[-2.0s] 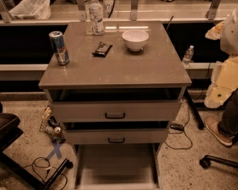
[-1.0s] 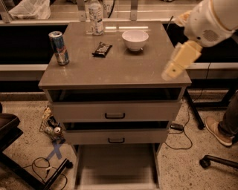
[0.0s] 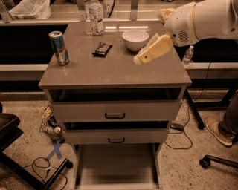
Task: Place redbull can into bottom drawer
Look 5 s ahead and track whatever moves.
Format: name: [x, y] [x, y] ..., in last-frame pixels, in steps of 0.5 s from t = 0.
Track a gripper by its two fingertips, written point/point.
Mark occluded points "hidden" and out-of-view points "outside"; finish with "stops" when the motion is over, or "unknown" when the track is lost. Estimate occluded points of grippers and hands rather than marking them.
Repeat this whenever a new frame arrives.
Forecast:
cream two-finger robot gripper: [136, 62]/[138, 55] [126, 59]/[129, 52] [109, 58]/[112, 51] [88, 57]/[92, 50] [68, 56]/[72, 49] [58, 53]/[63, 46] [51, 53]/[55, 45] [44, 53]/[51, 43] [45, 47]/[49, 40] [46, 44]/[49, 38] [45, 44]/[48, 39]

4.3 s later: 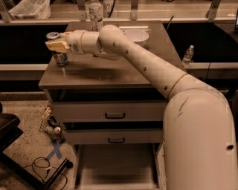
blue and silver Red Bull can: [57, 49] [56, 50] [55, 42] [62, 35] [75, 49] [92, 76] [109, 109] [115, 125] [119, 131] [121, 137] [123, 147]
cream two-finger robot gripper: [46, 44]/[50, 38] [45, 44]/[49, 38] [44, 36]/[48, 30] [49, 30]/[54, 22] [62, 45]/[68, 35] [79, 74]/[85, 61] [98, 108]/[103, 95] [106, 125]/[111, 112] [111, 132]/[115, 119] [114, 138]/[118, 126] [116, 147]/[120, 136]

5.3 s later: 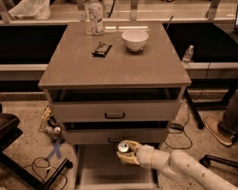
blue and silver Red Bull can: [124, 153] [124, 164] [122, 170] [120, 169] [115, 167] [111, 166] [107, 165] [106, 168] [106, 170] stops
cream two-finger robot gripper: [118, 154]/[121, 142] [118, 166]/[122, 154] [116, 173]/[120, 161] [115, 171]/[119, 160] [109, 169]/[112, 158] [106, 169]/[108, 158] [102, 168]/[105, 157] [101, 172]/[103, 161] [101, 174]/[103, 163] stops

